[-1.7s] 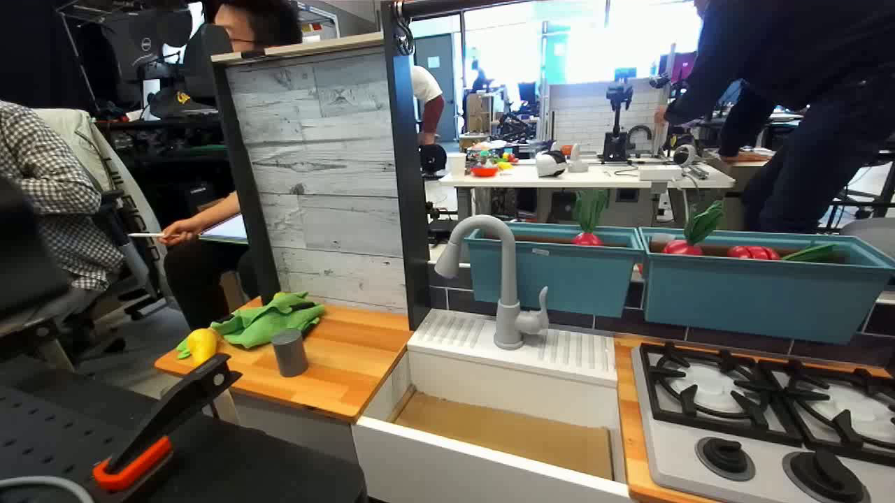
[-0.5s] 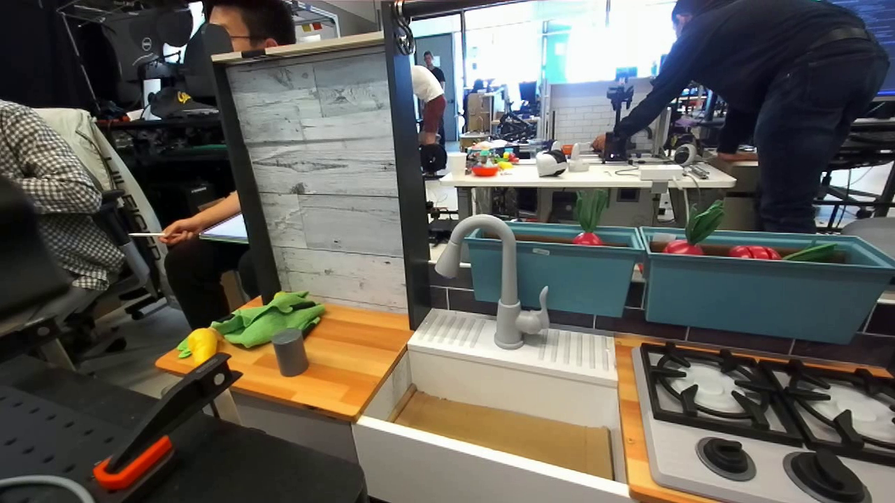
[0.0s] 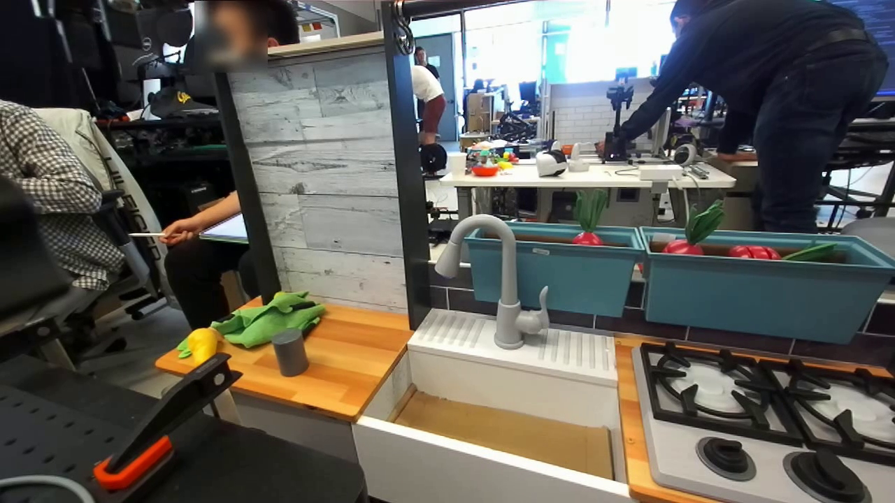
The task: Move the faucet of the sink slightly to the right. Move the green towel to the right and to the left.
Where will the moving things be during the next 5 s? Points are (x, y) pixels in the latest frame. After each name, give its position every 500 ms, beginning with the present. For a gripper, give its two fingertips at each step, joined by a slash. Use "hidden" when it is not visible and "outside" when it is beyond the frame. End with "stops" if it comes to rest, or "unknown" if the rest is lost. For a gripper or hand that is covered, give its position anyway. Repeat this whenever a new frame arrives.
gripper: (131, 46)/(93, 67) (299, 111)/(262, 118) (384, 172)/(350, 166) (430, 216)/(403, 199) (433, 235)/(415, 211) (457, 240)/(439, 216) (467, 249)/(449, 226) (468, 255)/(459, 243) (464, 253)/(458, 246) (467, 260)/(459, 253) (474, 264)/(464, 258)

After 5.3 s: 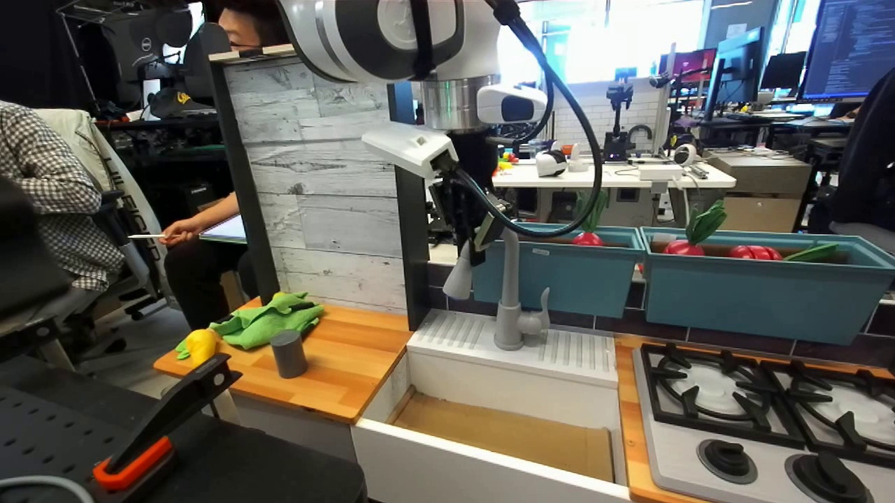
gripper: (477, 265)/(466, 259) (489, 273)/(471, 262) (582, 293)/(513, 265) (546, 273)/(478, 248) (398, 226)/(352, 212) (322, 238)/(282, 227) (297, 280)/(258, 269) (298, 297)/(262, 286) (298, 304)/(264, 292) (294, 310)/(276, 304) (286, 306)/(285, 305)

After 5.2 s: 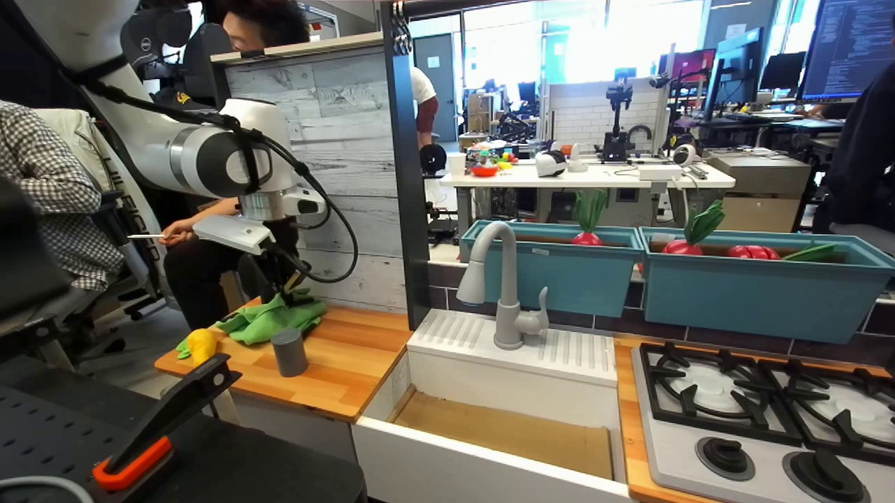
green towel: (271, 320) (276, 309) (285, 300) (301, 312) (306, 328) (306, 328) (306, 328) (310, 327) (318, 324) (326, 322) (330, 326)
gray cup: (289, 352) (289, 352) (289, 352) (291, 352) (292, 352) (291, 352) (291, 352) (293, 350) (299, 347) (305, 344) (330, 351)
gripper: (287, 303)/(286, 303) (285, 284)/(284, 283) (291, 272)/(290, 271) (307, 263)/(304, 262) (316, 268)/(292, 263) (325, 274)/(287, 264) (316, 299)/(276, 288) (314, 329)/(274, 318) (333, 329)/(291, 320) (349, 327)/(308, 320) (355, 338)/(314, 331)

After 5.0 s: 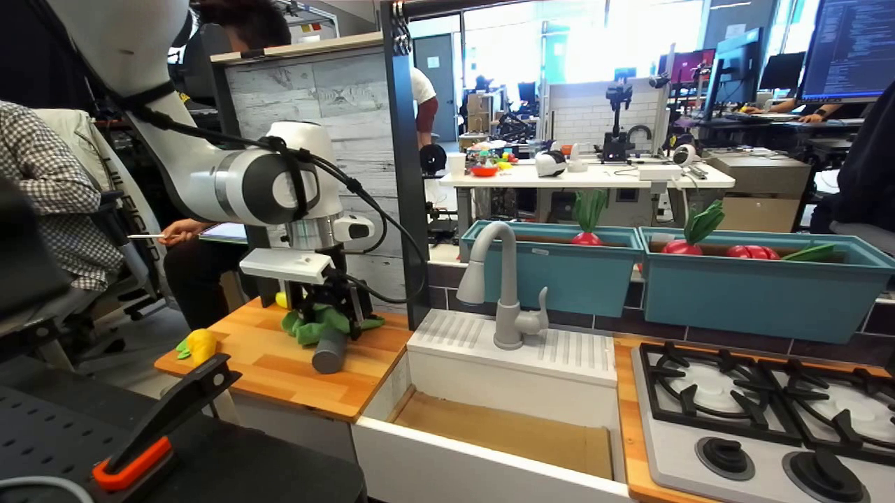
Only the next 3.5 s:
green towel: (330, 326) (321, 324) (301, 323) (284, 321) (267, 320) (262, 316) stops
gray cup: (330, 351) (363, 348) (400, 347) (456, 399) stops
gripper: (355, 338)/(314, 331) (348, 338)/(307, 332) (329, 334)/(286, 332) (312, 331)/(268, 330) (297, 329)/(253, 330) (289, 327)/(244, 329) (285, 307)/(240, 309) (282, 269)/(237, 271)

